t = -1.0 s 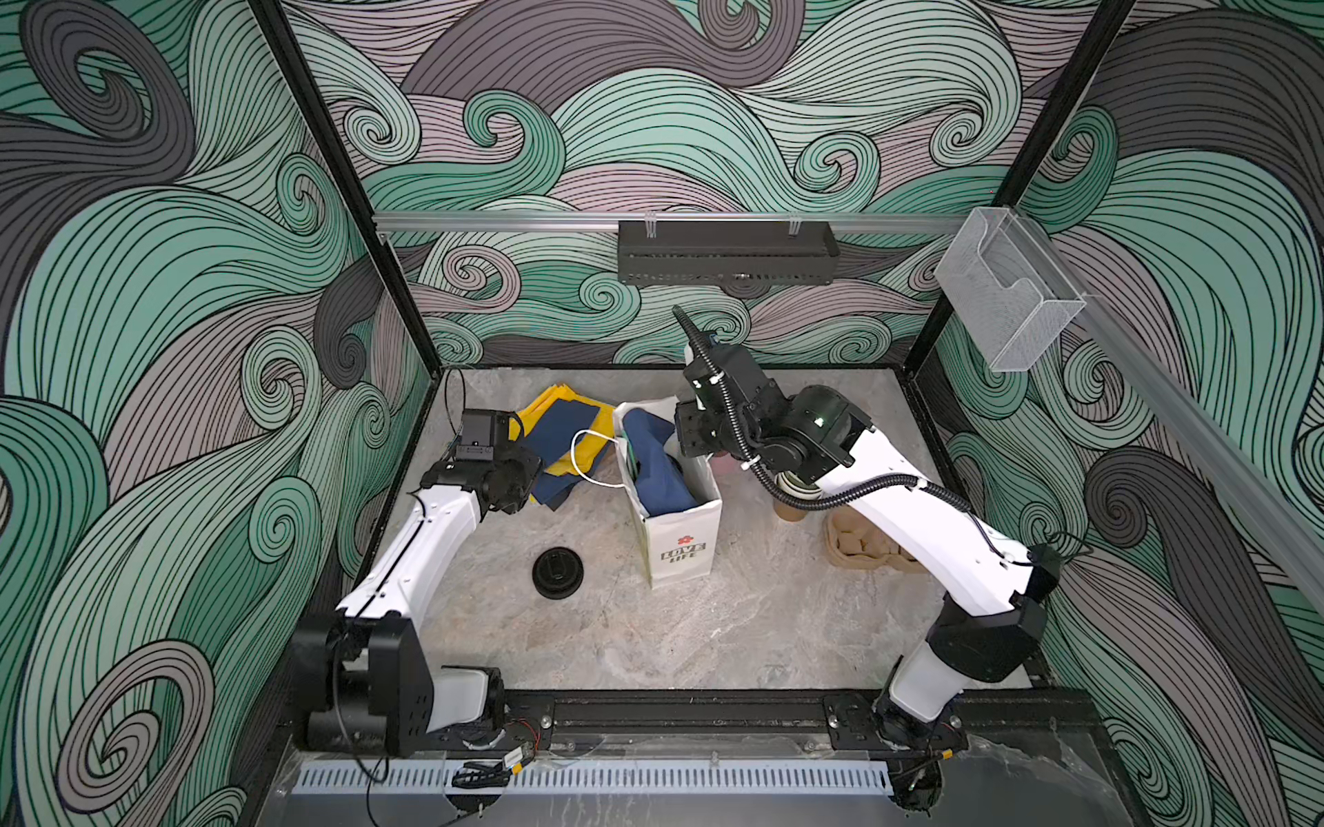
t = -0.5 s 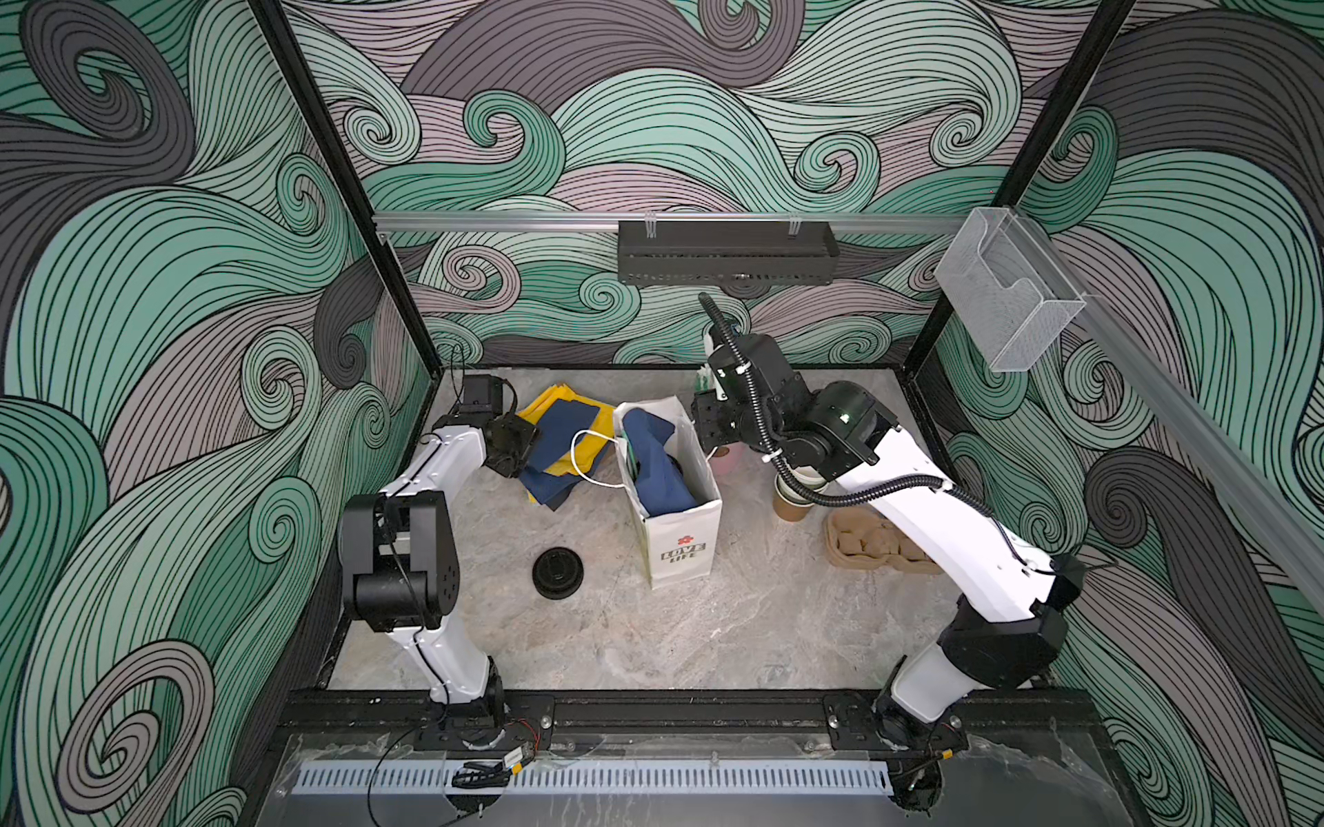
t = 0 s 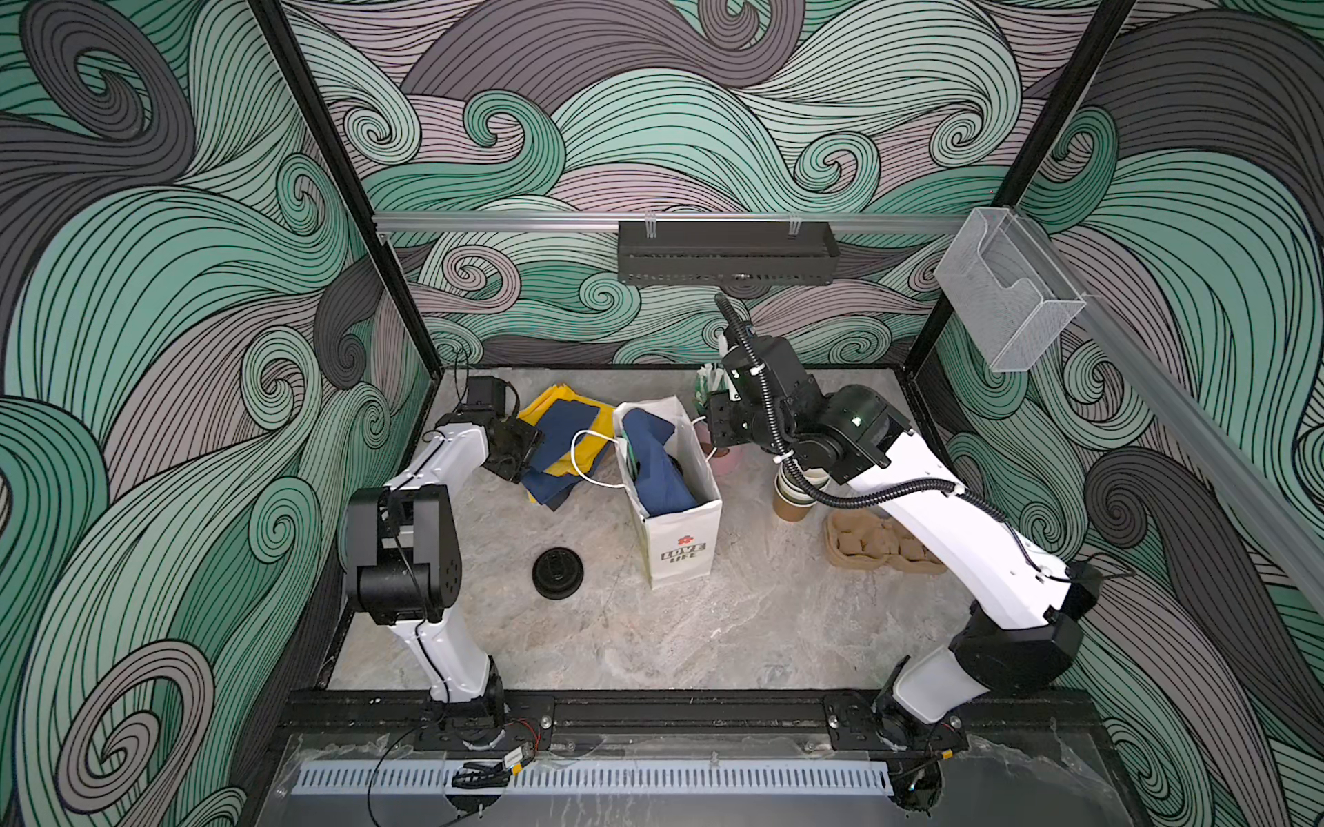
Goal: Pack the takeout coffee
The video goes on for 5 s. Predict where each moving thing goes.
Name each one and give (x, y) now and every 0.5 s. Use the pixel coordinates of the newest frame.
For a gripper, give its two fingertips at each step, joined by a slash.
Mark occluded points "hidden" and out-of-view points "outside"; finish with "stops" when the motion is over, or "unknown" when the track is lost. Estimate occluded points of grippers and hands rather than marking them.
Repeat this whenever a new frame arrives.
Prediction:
navy blue napkin: (559, 432) (547, 438) (535, 443) (523, 449) (515, 507) (505, 574) (518, 587) (566, 535) (634, 452) (659, 462) (658, 467)
robot's left gripper: (527, 470)/(542, 442) (536, 464)/(542, 452) (534, 442)/(535, 440) (512, 416)/(513, 415) (503, 476)/(504, 475) (505, 539)/(505, 537) (509, 547)/(510, 545) (482, 516)/(493, 483) (501, 472)/(515, 445) (518, 460)/(531, 436) (518, 462)/(531, 438)
robot's right gripper: (705, 407)/(730, 404) (711, 408)/(735, 404) (714, 406)/(739, 403) (684, 408)/(705, 394) (562, 509)/(573, 469) (524, 593)/(525, 551) (504, 588)/(504, 558) (539, 562)/(539, 561) (666, 388)/(666, 388) (658, 441)/(659, 441) (662, 475)/(662, 475)

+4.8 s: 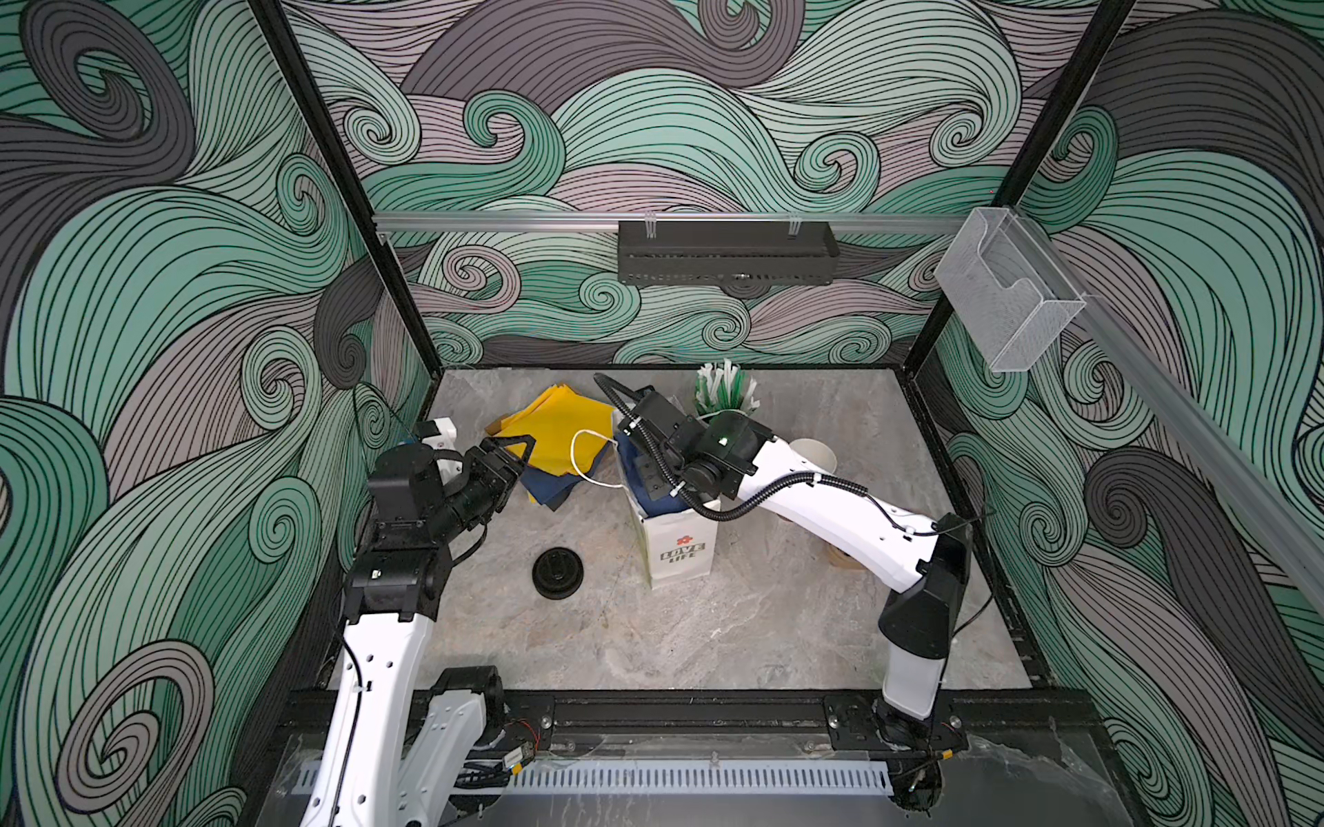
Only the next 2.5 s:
robot's left gripper: (519, 462)/(532, 439) (515, 462)/(527, 438) (491, 459)/(509, 435) (454, 501)/(483, 480) (447, 507)/(497, 486) (467, 492)/(515, 479)
robot's right gripper: (661, 465)/(662, 465) (650, 474)/(678, 461) (724, 421)/(775, 403) (875, 510)/(924, 523) (829, 493)/(873, 497) (828, 473)/(877, 478)

